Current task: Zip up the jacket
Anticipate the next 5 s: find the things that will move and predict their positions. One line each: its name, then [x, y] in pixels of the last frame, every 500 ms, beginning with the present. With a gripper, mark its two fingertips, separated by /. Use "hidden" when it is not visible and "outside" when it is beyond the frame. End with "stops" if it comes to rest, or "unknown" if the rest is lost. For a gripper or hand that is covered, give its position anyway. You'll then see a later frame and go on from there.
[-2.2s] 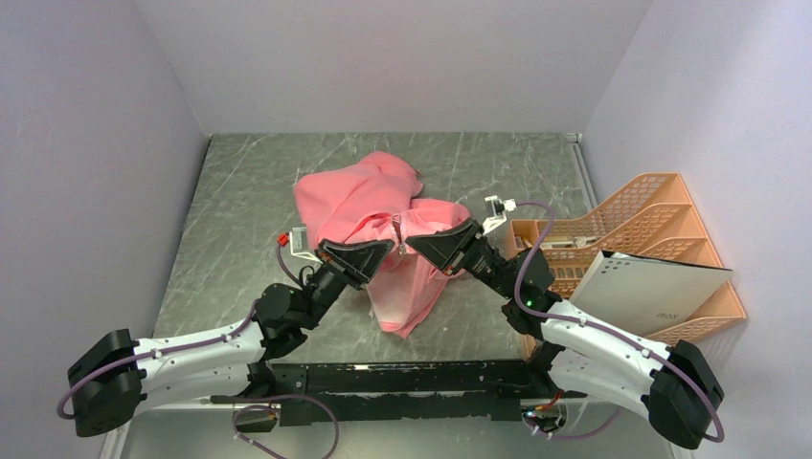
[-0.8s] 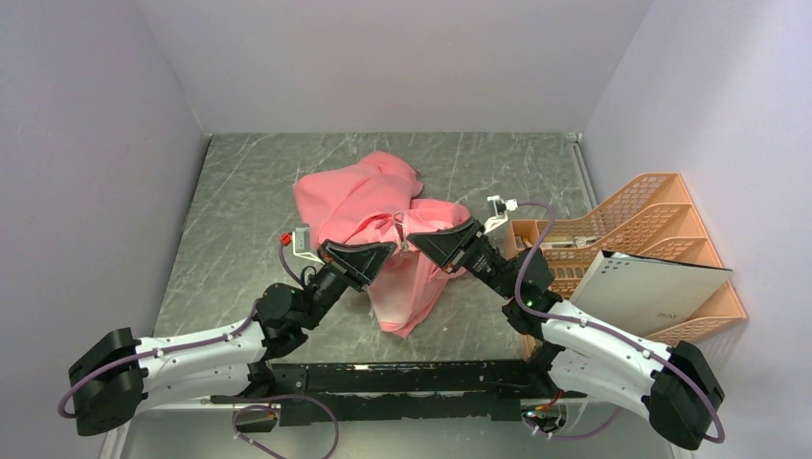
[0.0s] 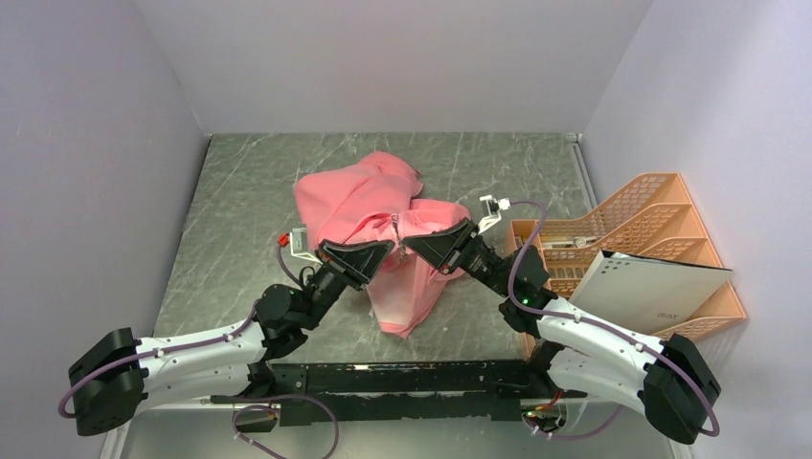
robot's left gripper: [392, 240]/[392, 240] [388, 238]/[389, 238] [388, 238]/[389, 238] [388, 238]/[389, 238] [388, 238]/[389, 238] [388, 238]/[389, 238] [389, 239]/[390, 239] [390, 240]/[390, 240] [389, 235]/[390, 235] [381, 222]/[381, 222] [376, 210]/[376, 211]
robot's right gripper: [403, 239]/[403, 238] [403, 240]/[403, 240] [404, 238]/[404, 237] [404, 237]/[405, 237] [405, 236]/[405, 236] [404, 237]/[404, 237] [404, 236]/[404, 236] [406, 234]/[406, 234] [406, 231]/[407, 230] [406, 213]/[406, 213] [403, 206]/[403, 205]

